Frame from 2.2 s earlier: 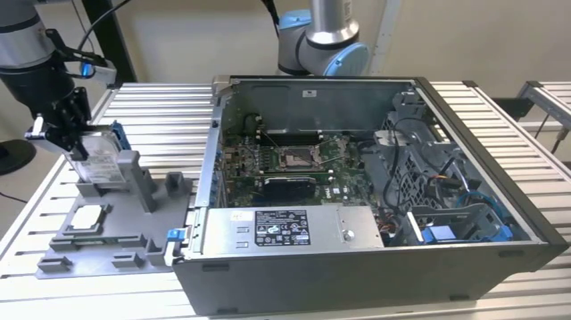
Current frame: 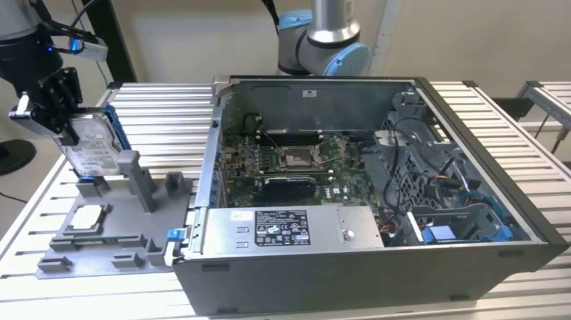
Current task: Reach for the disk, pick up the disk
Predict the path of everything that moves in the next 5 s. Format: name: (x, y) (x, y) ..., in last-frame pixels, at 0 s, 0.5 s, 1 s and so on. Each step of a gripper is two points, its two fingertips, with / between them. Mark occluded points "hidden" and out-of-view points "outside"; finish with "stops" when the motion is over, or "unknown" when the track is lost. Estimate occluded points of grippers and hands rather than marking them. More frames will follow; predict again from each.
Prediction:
hard disk in blue caddy: (94, 144) (92, 141) (91, 137) (89, 133) (87, 129) (85, 125) (84, 122) (83, 118) (81, 114) (80, 110) (77, 106)
black two-finger gripper: (70, 143)/(75, 136) (69, 140)/(73, 133) (66, 136)/(71, 129) (64, 132)/(69, 125) (61, 128)/(66, 121) (58, 125)/(64, 117) (56, 121)/(62, 114) (54, 117)/(59, 110) (52, 113)/(57, 106) (50, 110)/(55, 102) (47, 106)/(52, 99)

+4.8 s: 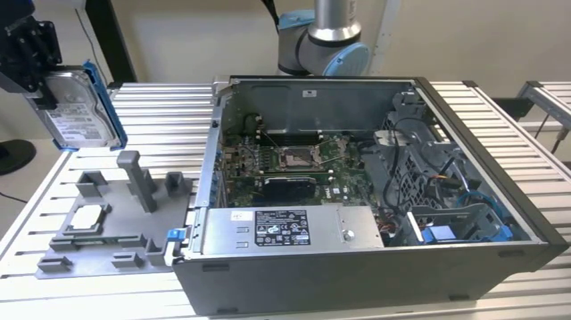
hard disk in blue caddy: (79, 108) (76, 104) (74, 101) (73, 98) (71, 95) (70, 92) (68, 90) (67, 88) (65, 83) (62, 77) (59, 71)
black two-finger gripper: (48, 108)/(54, 100) (46, 104)/(51, 97) (44, 101)/(49, 94) (42, 98)/(47, 90) (40, 94)/(45, 87) (37, 91)/(43, 84) (35, 88)/(41, 82) (33, 86)/(39, 80) (30, 81)/(37, 75) (26, 75)/(32, 69) (22, 69)/(29, 63)

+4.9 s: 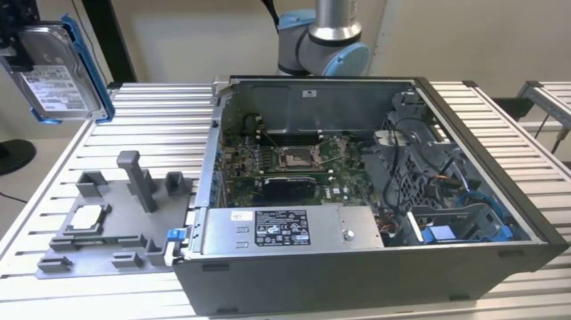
hard disk in blue caddy: (60, 72) (56, 65) (53, 59) (50, 53) (47, 46) (44, 40) (41, 35) (39, 32) (39, 30) (40, 30) (45, 30)
black two-finger gripper: (23, 70)/(29, 64) (19, 64)/(26, 57) (14, 57)/(22, 51) (11, 50)/(18, 45) (7, 44)/(14, 38) (3, 38)/(10, 32) (1, 32)/(7, 27) (0, 29)/(5, 24) (0, 28)/(4, 22) (0, 28)/(6, 22) (3, 28)/(10, 22)

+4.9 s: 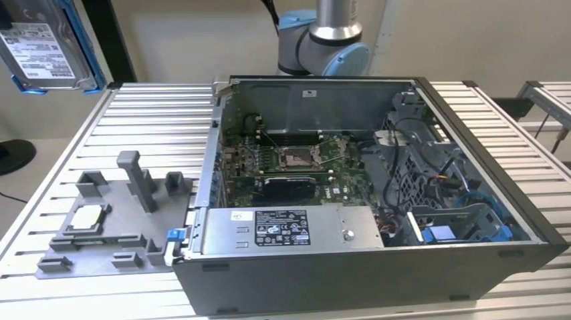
hard disk in blue caddy: (44, 30) (49, 30) (55, 30) (61, 30) (73, 30) (86, 30) (99, 30) (111, 30) (122, 30) (133, 30) (145, 30)
black two-finger gripper: (2, 28)/(9, 22) (8, 28)/(15, 22) (14, 28)/(21, 22) (19, 28)/(26, 22) (32, 28)/(39, 22) (46, 28)/(52, 22) (62, 28)/(67, 22) (74, 28)/(80, 22) (87, 28)/(92, 22) (99, 28)/(103, 22) (112, 28)/(116, 22)

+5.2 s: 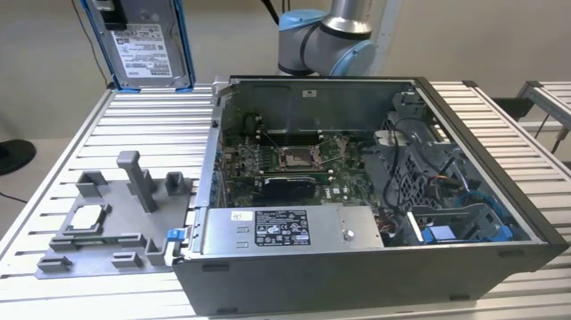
hard disk in blue caddy: (149, 30) (160, 30) (171, 30) (182, 30) (193, 30) (203, 30) (214, 30) (225, 30) (236, 30) (248, 30) (259, 30)
black two-finger gripper: (117, 28)/(121, 22) (129, 28)/(133, 22) (140, 28)/(144, 22) (152, 28)/(156, 22) (164, 28)/(167, 22) (176, 28)/(179, 22) (188, 28)/(190, 22) (200, 28)/(202, 22) (212, 28)/(214, 22) (225, 28)/(226, 22) (237, 28)/(237, 22)

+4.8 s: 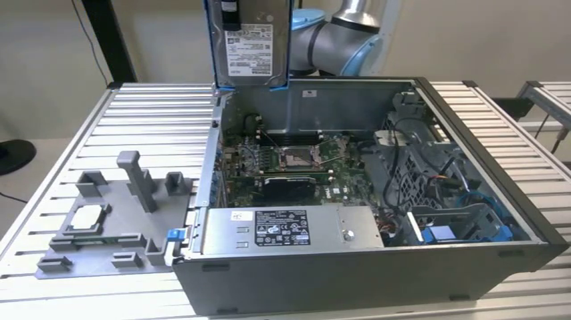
hard disk in blue caddy: (254, 30) (265, 30) (275, 30) (285, 30) (296, 30) (307, 30) (316, 30) (318, 30) (320, 30) (327, 30) (343, 30)
black two-finger gripper: (232, 28)/(233, 22) (244, 28)/(244, 22) (256, 28)/(256, 22) (267, 28)/(267, 22) (279, 28)/(279, 22) (290, 28)/(290, 22) (300, 28)/(299, 22) (302, 28)/(301, 22) (304, 28)/(303, 22) (311, 28)/(310, 22) (328, 28)/(327, 22)

